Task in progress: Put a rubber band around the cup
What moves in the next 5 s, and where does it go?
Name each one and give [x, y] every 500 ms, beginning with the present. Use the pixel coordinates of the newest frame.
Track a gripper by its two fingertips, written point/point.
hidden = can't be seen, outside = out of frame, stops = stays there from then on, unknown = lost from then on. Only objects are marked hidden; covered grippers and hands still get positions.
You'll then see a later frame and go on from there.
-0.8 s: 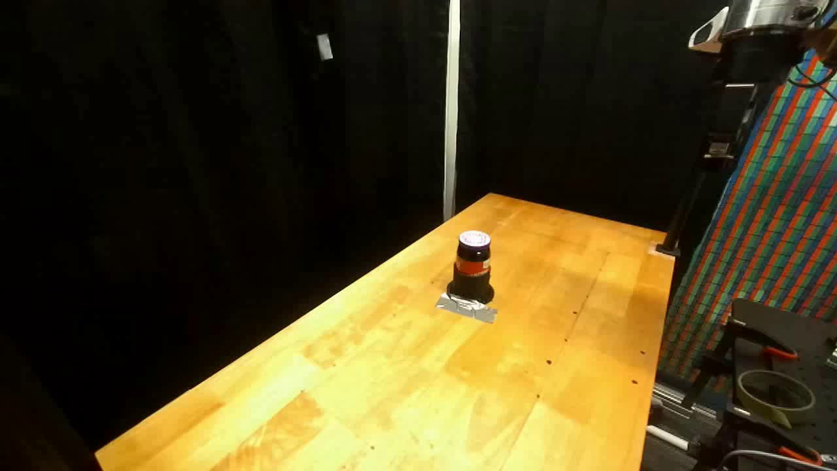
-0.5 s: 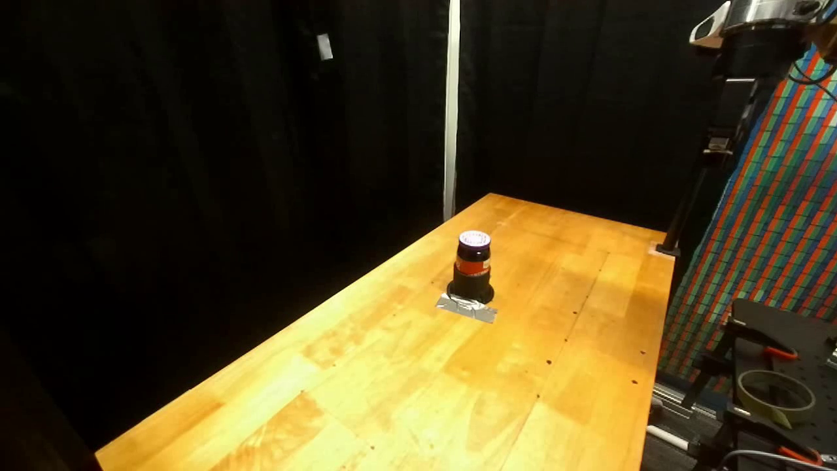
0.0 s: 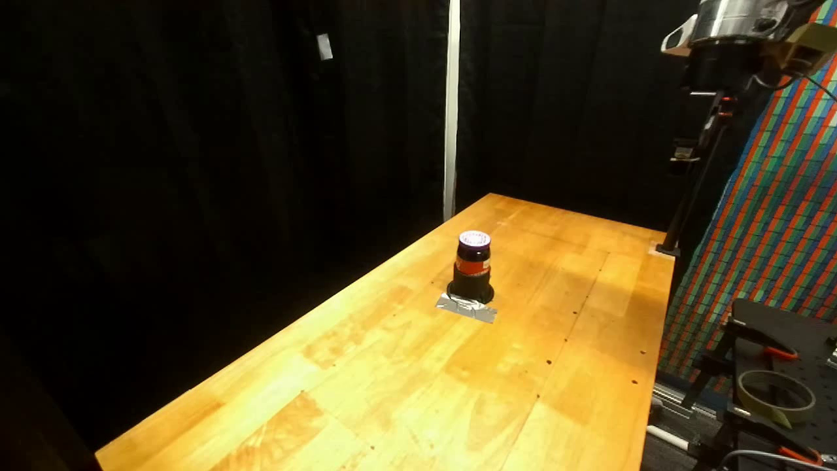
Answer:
thin rubber band: [683, 160] [596, 181] [515, 203] [487, 210] [462, 217] [462, 224] [463, 232] [470, 238] [487, 245] [489, 253] [482, 255]
gripper: [683, 173]/[676, 176] [593, 187]/[581, 195] [522, 204]/[509, 218] [486, 208]/[472, 223] [471, 218]/[457, 232] [472, 228]/[461, 241] [472, 235]/[462, 248] [476, 245]/[467, 260] [499, 241]/[488, 261] [503, 249]/[489, 273] [492, 253]/[473, 278]

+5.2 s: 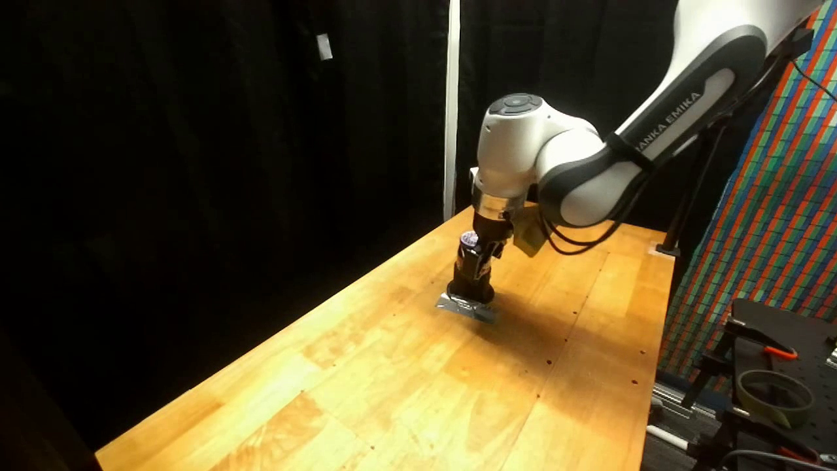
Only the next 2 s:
gripper: [494, 256]/[473, 281] [517, 263]/[501, 279] [514, 242]/[511, 245] [529, 258]/[523, 262] [560, 272]/[555, 275]

